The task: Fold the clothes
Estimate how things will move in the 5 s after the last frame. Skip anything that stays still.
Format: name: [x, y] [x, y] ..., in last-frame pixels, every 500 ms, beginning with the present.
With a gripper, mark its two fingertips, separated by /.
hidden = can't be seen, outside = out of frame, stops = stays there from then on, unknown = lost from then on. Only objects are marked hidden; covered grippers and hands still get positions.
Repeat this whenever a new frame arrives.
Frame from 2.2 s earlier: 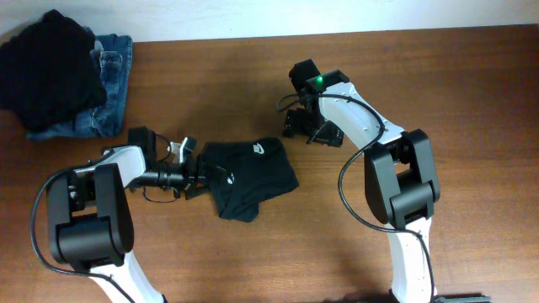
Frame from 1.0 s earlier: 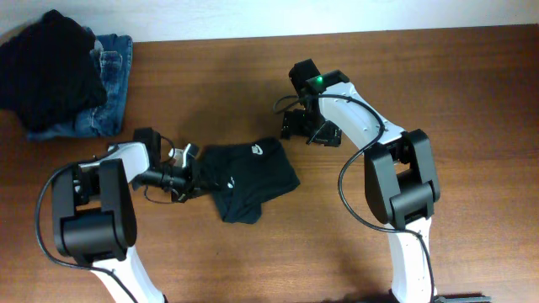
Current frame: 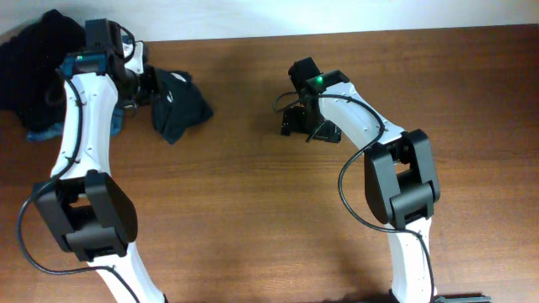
black garment with white logos: [177, 104] [149, 67] [121, 29] [88, 25] [73, 29] [99, 25] [84, 32] [57, 43] [39, 51] [26, 58] [19, 61]
robot's left gripper: [155, 95]/[155, 95] [135, 61]/[135, 61] [99, 9]/[100, 9] [49, 5]/[49, 4] [25, 25]/[25, 25] [60, 9]/[60, 9] [41, 9]/[41, 9] [11, 52]/[11, 51] outside outside outside

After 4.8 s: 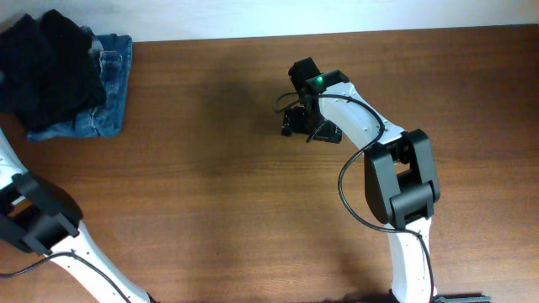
robot's left gripper: outside outside outside [7, 70]/[7, 70] [15, 48]/[15, 48] [30, 44]/[30, 44] [43, 51]/[43, 51] [76, 43]/[76, 43] [79, 45]/[79, 45] [42, 13]/outside [13, 25]/outside

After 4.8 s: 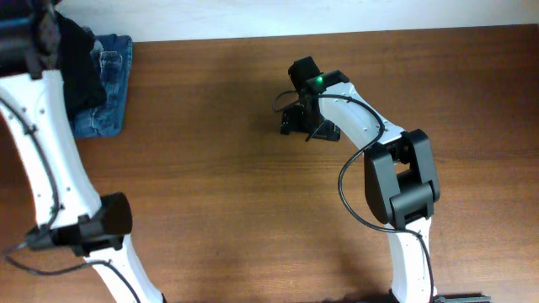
robot's left gripper: outside [24, 49]/[70, 17] [34, 79]/[82, 50] stops
robot's right gripper: [289, 131]/[324, 136] [298, 133]/[335, 138] [325, 163]/[374, 162] [297, 184]/[345, 175] [295, 186]/[344, 177] [264, 157]/[311, 145] [279, 120]/[326, 103] [362, 133]/[408, 133] [374, 177]/[418, 171] [381, 175]/[427, 167] [381, 175]/[426, 168]

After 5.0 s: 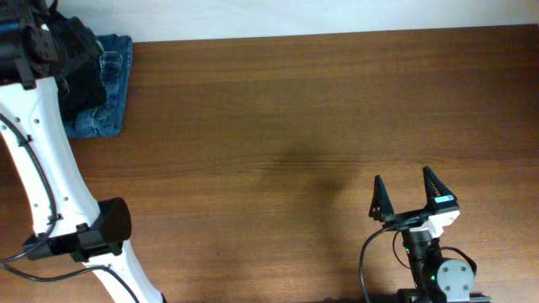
robot's left gripper: [36, 80]/[83, 51] [36, 80]/[83, 51] [36, 80]/[83, 51] [36, 80]/[83, 51] [36, 80]/[83, 51] [46, 83]/[94, 55] [92, 81]/[141, 58] [123, 160]/[163, 141] [133, 202]/[171, 186] [132, 200]/[171, 187] [134, 198]/[176, 192]
robot's right gripper: [381, 175]/[426, 168] [384, 179]/[424, 182] stops

